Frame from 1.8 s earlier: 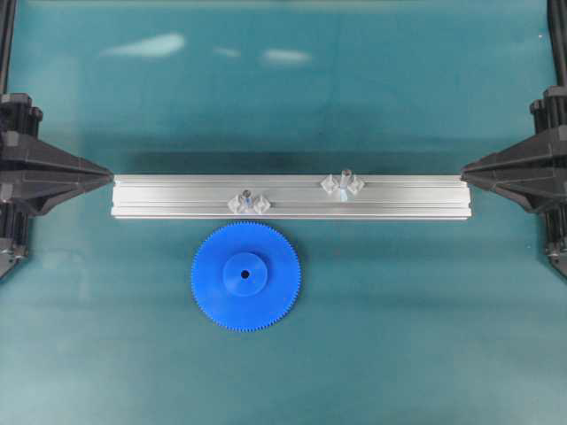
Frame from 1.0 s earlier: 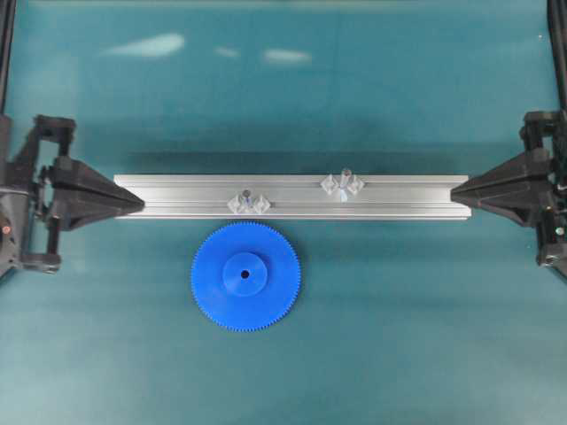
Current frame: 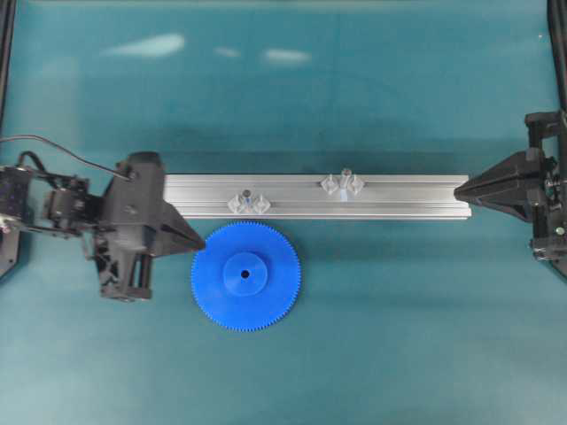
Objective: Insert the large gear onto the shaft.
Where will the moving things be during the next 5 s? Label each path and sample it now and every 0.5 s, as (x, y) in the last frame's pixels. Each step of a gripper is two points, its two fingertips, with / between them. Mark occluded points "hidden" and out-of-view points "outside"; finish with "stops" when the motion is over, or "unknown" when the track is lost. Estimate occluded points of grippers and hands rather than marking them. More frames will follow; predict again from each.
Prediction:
left gripper: (205, 243)/(205, 246) (214, 243)/(212, 261) (223, 243)/(220, 276) (238, 245)/(236, 290) (241, 245)/(239, 293) (242, 245)/(240, 294) (242, 247)/(241, 295) (243, 248)/(242, 296) stops

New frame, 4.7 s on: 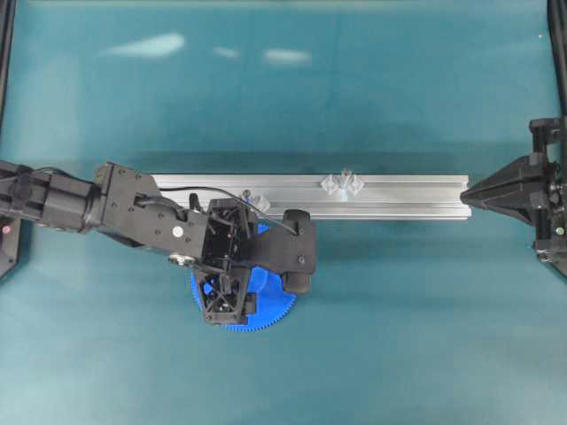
large blue gear: (245, 275) (245, 275) (245, 275) (245, 275) (245, 276) (244, 276) (243, 276) (240, 275) (253, 266) (268, 230) (291, 203)
left gripper: (245, 251)/(244, 295) (245, 252)/(244, 295) (245, 253)/(244, 295) (245, 253)/(244, 295) (245, 254)/(243, 295) (245, 255)/(243, 295) (244, 255)/(242, 296) (240, 254)/(239, 295) (254, 245)/(251, 287) (269, 207)/(265, 251) (293, 180)/(287, 224)

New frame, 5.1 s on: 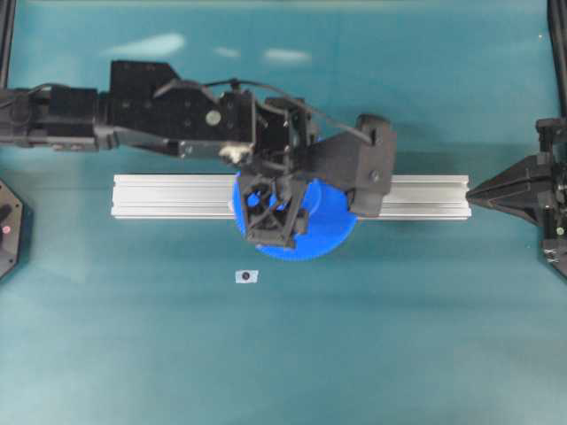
large blue gear: (295, 198) (322, 185) (349, 171) (355, 169) (349, 173) (347, 173) (347, 170) (347, 169) (347, 169) (347, 170) (345, 178)
left gripper: (298, 175)/(291, 220) (325, 162)/(318, 206) (353, 148)/(345, 193) (359, 146)/(352, 190) (353, 151)/(346, 194) (351, 151)/(344, 193) (351, 148)/(344, 190) (350, 147)/(345, 189) (350, 147)/(345, 190) (350, 148)/(345, 190) (347, 153)/(343, 194)

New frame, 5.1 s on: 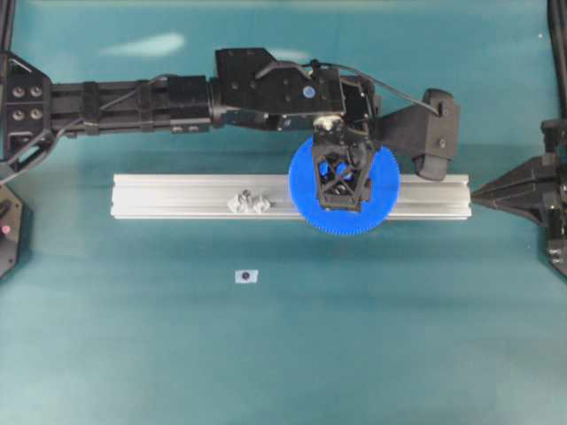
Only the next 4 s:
left gripper: (346, 154)/(342, 195) (344, 151)/(341, 195) (342, 148)/(340, 195) (340, 144)/(339, 196) stops

